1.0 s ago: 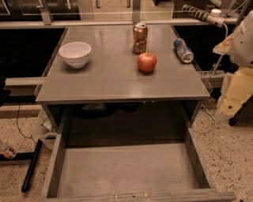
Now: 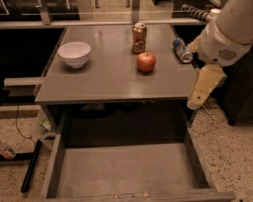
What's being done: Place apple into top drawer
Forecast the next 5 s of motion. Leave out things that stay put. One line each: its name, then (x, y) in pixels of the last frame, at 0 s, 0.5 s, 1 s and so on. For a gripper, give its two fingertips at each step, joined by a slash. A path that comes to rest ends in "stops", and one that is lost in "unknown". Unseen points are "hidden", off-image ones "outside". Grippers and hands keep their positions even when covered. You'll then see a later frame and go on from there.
robot gripper: (192, 107)/(187, 48) (181, 98)/(178, 44) (169, 89)/(169, 40) (163, 84)/(165, 41) (157, 79)/(161, 43) (150, 75)/(157, 45) (144, 75)/(152, 47) (142, 71)/(147, 54) (142, 69)/(145, 56) stops

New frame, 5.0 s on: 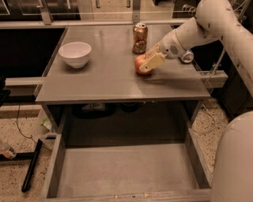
red apple: (144, 65) (148, 65) (158, 67) (170, 76) (188, 94) (192, 111) (183, 123) (167, 131) (156, 137) (150, 142) (149, 143)
robot gripper: (142, 69)/(145, 56) (146, 70)/(149, 55) (157, 74)/(158, 55) (170, 84)/(169, 62) (188, 106)/(186, 77) (190, 123)/(190, 95) (180, 133)/(182, 108) (164, 140)/(168, 118) (152, 146)/(158, 126) (146, 151)/(152, 130) (144, 152)/(151, 132)

